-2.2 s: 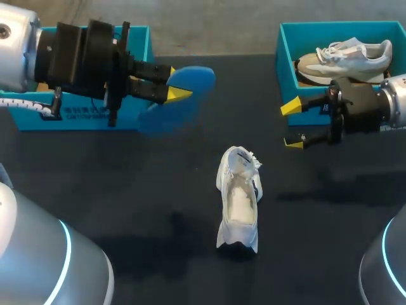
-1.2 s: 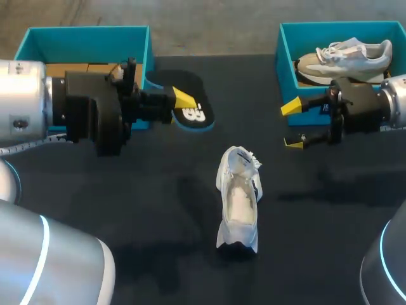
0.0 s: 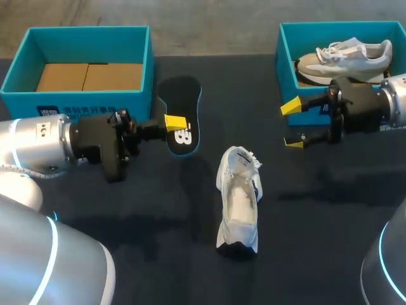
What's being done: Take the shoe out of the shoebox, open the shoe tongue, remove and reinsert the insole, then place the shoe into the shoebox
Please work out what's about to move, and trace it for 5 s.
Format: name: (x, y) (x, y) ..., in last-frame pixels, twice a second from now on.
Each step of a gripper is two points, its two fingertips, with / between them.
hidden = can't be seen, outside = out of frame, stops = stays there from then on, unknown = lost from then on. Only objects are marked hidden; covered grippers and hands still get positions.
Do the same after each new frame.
black and blue insole: (181, 114) (184, 117) (187, 117) (188, 119) (193, 121) (199, 119) (205, 118) (207, 117) (208, 116) (212, 121) (214, 128)
robot's left gripper: (186, 124)/(186, 125) (189, 133)/(188, 133) (191, 131)/(190, 131) (191, 131)/(191, 131) (197, 137)/(197, 138) (208, 135)/(208, 136) (211, 136)/(211, 136) (213, 137)/(212, 137) (214, 138)/(213, 138) (198, 137)/(193, 147) (171, 120)/(159, 139)
robot's right gripper: (282, 114)/(285, 141) (282, 114)/(285, 141) (263, 106)/(265, 134) (240, 97)/(244, 126) (231, 98)/(234, 128) (210, 98)/(214, 124) (208, 103)/(209, 116) (209, 108)/(210, 115) (209, 112)/(209, 113) (216, 119)/(216, 120) (217, 126)/(217, 127)

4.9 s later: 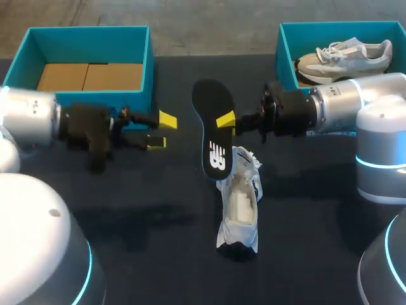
robot's left gripper: (176, 124)/(166, 142) (158, 109)/(140, 129) (170, 91)/(146, 115) (192, 65)/(158, 88) (212, 47)/(173, 64) (233, 49)/(192, 56) (237, 52)/(196, 52) (221, 48)/(180, 53) (196, 56)/(158, 69) (195, 56)/(168, 76) (185, 54)/(172, 83)

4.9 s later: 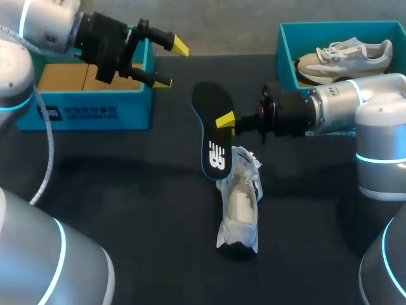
black and blue insole: (214, 128) (214, 128) (214, 128) (214, 128) (214, 128) (214, 128) (215, 128) (215, 126) (216, 125) (211, 137) (199, 155)
robot's left gripper: (187, 55)/(172, 82) (182, 64)/(173, 92) (178, 85)/(175, 112) (203, 98)/(202, 116) (215, 104)/(214, 115) (212, 106)/(212, 116) (214, 105)/(213, 114) (215, 108)/(215, 112) (216, 109)/(216, 111) (213, 118)/(213, 120) (204, 139)/(203, 141)
robot's right gripper: (216, 126)/(216, 127) (216, 126)/(216, 127) (216, 126)/(216, 127) (216, 126)/(216, 127) (216, 126)/(216, 127) (216, 126)/(216, 127) (216, 126)/(216, 127) (216, 126)/(216, 127) (217, 124)/(217, 128) (236, 114)/(237, 138) (271, 125)/(274, 152)

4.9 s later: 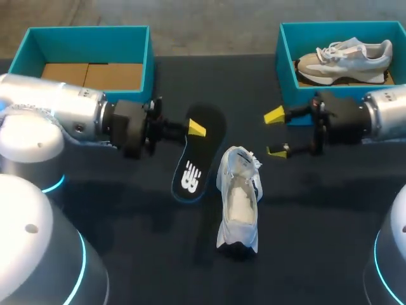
black and blue insole: (200, 152) (194, 167) (196, 176) (206, 188) (211, 190) (211, 200) (212, 203) (215, 214) (218, 213) stops
robot's left gripper: (205, 134)/(204, 136) (201, 154)/(200, 156) (206, 160)/(205, 163) (218, 181)/(217, 184) (225, 182)/(224, 185) (224, 196)/(223, 198) (225, 197)/(224, 200) (227, 207)/(227, 209) (230, 208)/(230, 210) stops
robot's right gripper: (266, 123)/(268, 150) (285, 134)/(289, 162) (289, 144)/(293, 167) (308, 180)/(314, 194) (302, 179)/(310, 188) (300, 196)/(304, 187) (294, 199)/(299, 184) (290, 217)/(296, 196) (283, 226)/(288, 202) (275, 231)/(281, 202) (275, 234)/(281, 204)

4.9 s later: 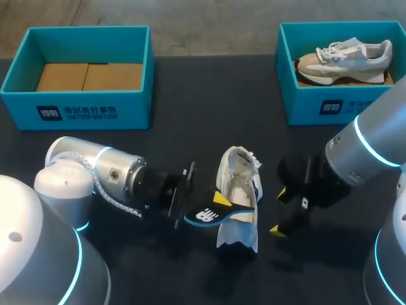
black and blue insole: (219, 213) (223, 214) (225, 215) (228, 213) (230, 211) (231, 210) (234, 209) (237, 207) (239, 205) stops
robot's left gripper: (231, 207)/(230, 210) (233, 209)/(232, 211) (235, 211)/(235, 213) (237, 207)/(236, 210) (238, 207)/(238, 209) (239, 207)/(238, 209) (239, 207)/(239, 209) (239, 206)/(239, 208) (240, 205)/(240, 207) (241, 202)/(241, 204) (243, 203)/(243, 205)

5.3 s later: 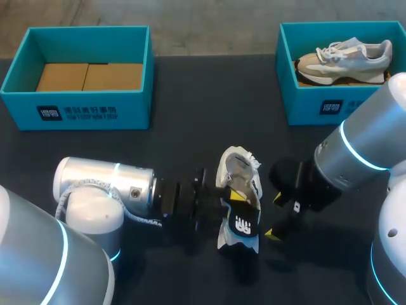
black and blue insole: (241, 208) (241, 207) (241, 205) (240, 202) stops
robot's left gripper: (244, 202)/(243, 209) (248, 203)/(246, 212) (250, 205)/(249, 212) (250, 208)/(249, 210) (248, 202)/(247, 205) (251, 202)/(250, 207) (253, 205)/(253, 208) (253, 205)/(252, 210) (251, 206)/(251, 208) (254, 202)/(253, 209) (253, 202)/(252, 212)

